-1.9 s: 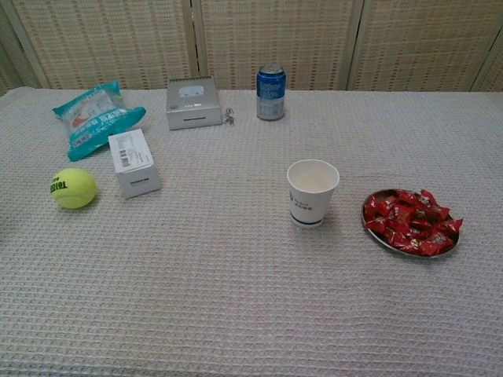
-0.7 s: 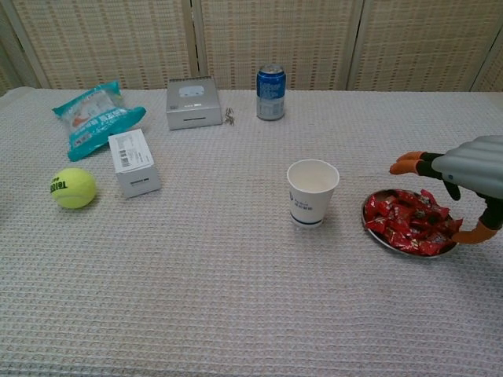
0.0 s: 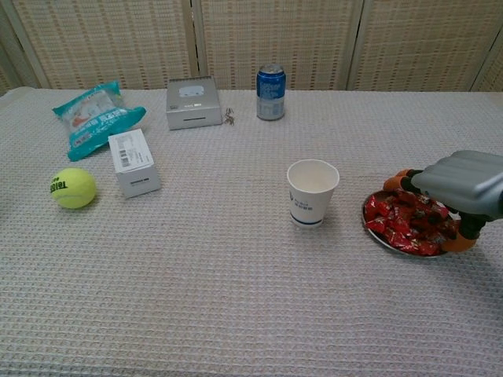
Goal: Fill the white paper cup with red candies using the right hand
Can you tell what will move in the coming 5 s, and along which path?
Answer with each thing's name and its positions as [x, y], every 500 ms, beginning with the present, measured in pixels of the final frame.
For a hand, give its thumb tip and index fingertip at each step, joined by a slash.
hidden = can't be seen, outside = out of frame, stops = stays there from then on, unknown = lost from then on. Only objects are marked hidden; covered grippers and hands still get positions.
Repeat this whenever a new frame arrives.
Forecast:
red wrapped candy: [401, 218] [406, 218] [413, 223] [418, 226] [410, 221] [401, 205] [362, 174] [325, 168] [302, 169] [293, 175] [274, 191]
red wrapped candy: [399, 227] [401, 229] [404, 231] [406, 232] [404, 232] [339, 229] [323, 230] stops
red wrapped candy: [410, 199] [415, 205] hidden hidden hidden [446, 202] [409, 174] [368, 165] [341, 162] [340, 160] [340, 157]
red wrapped candy: [398, 240] [400, 242] [393, 238] [388, 234] stops
red wrapped candy: [427, 199] hidden hidden hidden hidden [461, 213] [461, 213] [461, 213] [461, 213] [461, 213] hidden
red wrapped candy: [439, 212] hidden hidden hidden [485, 231] stops
red wrapped candy: [450, 226] [451, 228] [466, 236] [480, 241] stops
red wrapped candy: [439, 237] [439, 236] hidden hidden [464, 235] [459, 229] stops
right robot hand: [442, 247]/[384, 189] [439, 249]/[391, 206] [437, 246]/[407, 219] [436, 242]/[418, 226] [429, 234]/[410, 217] [415, 206]/[404, 196] [374, 173]/[367, 165] [337, 166]/[332, 159] [314, 165]/[311, 160] [313, 162]/[308, 155] [312, 155]/[302, 147]

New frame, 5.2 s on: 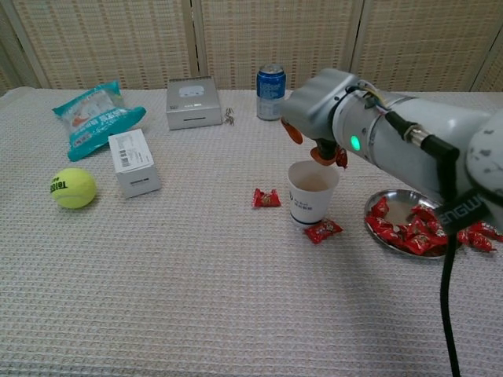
red wrapped candy: [340, 156] hidden hidden hidden [312, 183] stops
red wrapped candy: [428, 214] hidden hidden hidden hidden [428, 214] [428, 214] [428, 214] [431, 220] [440, 234] hidden
red wrapped candy: [480, 241] hidden hidden hidden hidden [480, 241] [480, 240] [478, 239] [482, 244] [489, 249] [490, 252]
red wrapped candy: [458, 229] hidden hidden hidden hidden [458, 229] [458, 228] [458, 228] [457, 233] hidden [471, 251]
right robot hand: [312, 152]/[300, 144] [296, 156]/[275, 138] [299, 158]/[264, 128] [305, 167]/[262, 128] [326, 170]/[279, 125] [387, 188]/[335, 138] [454, 226]/[396, 178] [459, 246]/[401, 195] [448, 246]/[410, 216] [442, 247]/[426, 229] [436, 243]/[429, 233]

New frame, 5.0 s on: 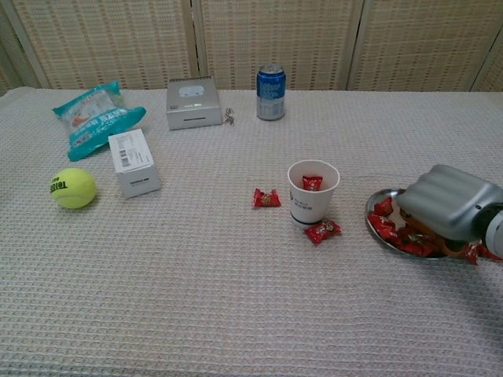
red wrapped candy: hidden hidden [417, 184] [342, 163] [320, 173] [325, 185] stops
red wrapped candy: [387, 233] [385, 232] [385, 232] [385, 232] [385, 232] [385, 232] [385, 232] [385, 232] [385, 232] [385, 234] [409, 244]
right robot hand: [436, 243]/[429, 233] [432, 234]/[427, 227] [403, 192]/[402, 188] [329, 170]/[329, 165] [310, 173]/[301, 160] [317, 174]/[291, 148] [346, 174]/[304, 123] [444, 240]/[386, 186] [437, 248]/[378, 195] [428, 257]/[369, 205] [422, 251]/[391, 226]

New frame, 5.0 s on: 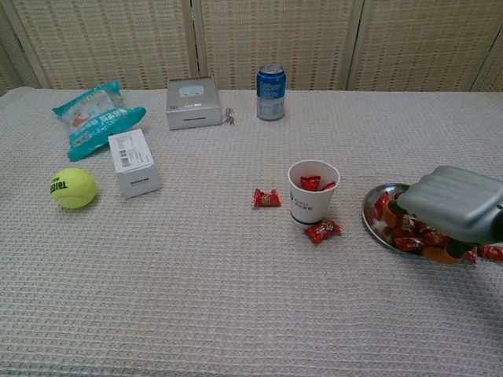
red wrapped candy: [409, 244] [412, 247] [419, 253] [414, 243] [401, 216] [350, 181] [317, 174] [338, 197] [351, 212] stops
right robot hand: [422, 251]/[391, 226] [424, 248]/[395, 231] [431, 253]/[414, 237] [425, 242]/[412, 228] [412, 218]/[403, 203] [361, 182]/[352, 168] [326, 172]/[318, 158] [323, 169]/[301, 144] [342, 168]/[308, 130] [369, 182]/[339, 151] [381, 205]/[361, 186]

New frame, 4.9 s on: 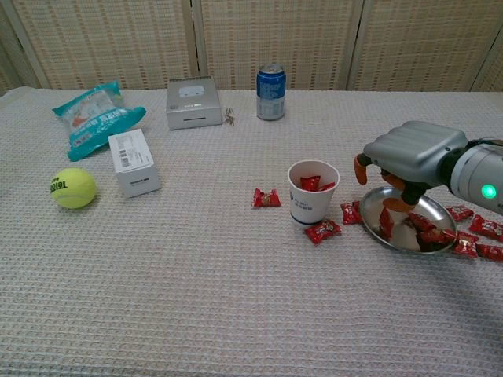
white paper cup: [312, 192] [312, 192] [311, 192] [311, 192] [312, 192] [312, 192] [312, 192] [310, 193] [306, 193] [316, 194] [323, 167]
red wrapped candy: [310, 184] [310, 184] [308, 184] [309, 184] [310, 184] [310, 184] [309, 184] [307, 186] [302, 184] [312, 191] [319, 162]
red wrapped candy: [326, 188] [326, 188] [325, 188] [326, 188] [326, 188] [326, 188] [326, 188] [324, 188] [319, 186] [330, 192] [337, 163]
red wrapped candy: [351, 212] [351, 212] [350, 211] [354, 208] [351, 189] [330, 160] [321, 173] [316, 179] [309, 178] [318, 183] [326, 154]
right robot hand: [384, 203]/[363, 185] [363, 217]/[344, 196] [357, 218]/[341, 201] [358, 214]/[350, 202] [355, 194]/[349, 182] [341, 165]/[333, 149] [359, 175]/[339, 150] [344, 201]/[306, 149] [326, 207]/[286, 153] [330, 202]/[308, 167] [335, 173]/[318, 138]

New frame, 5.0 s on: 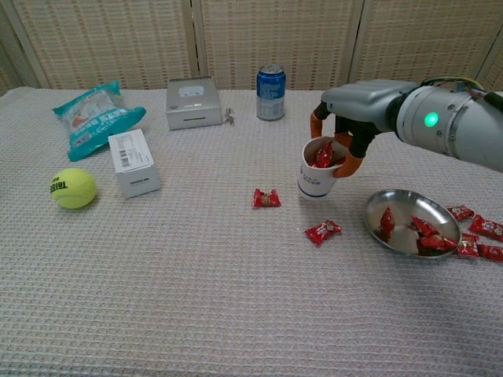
white paper cup: [321, 167] [332, 164] [329, 168] stops
red wrapped candy: [266, 198] [266, 198] [266, 198] [266, 198] [266, 198] [266, 198] [266, 198] [265, 200] [266, 156] [324, 129] [334, 149]
red wrapped candy: [317, 163] [330, 157] [328, 159] hidden hidden hidden [328, 159] stops
red wrapped candy: [336, 163] [345, 158] [342, 160] [342, 160] hidden hidden [342, 160] stops
red wrapped candy: [325, 155] [335, 150] [330, 154] [330, 154] hidden [330, 154] stops
right robot hand: [333, 174]/[316, 139] [346, 169]/[326, 129] [338, 173]/[307, 121] [300, 174]/[268, 130] [286, 202]/[264, 173] [279, 205]/[263, 184] [273, 208]/[261, 191] [272, 208]/[262, 195] [271, 163]/[266, 150] [328, 135]/[324, 123] [338, 146]/[327, 126]

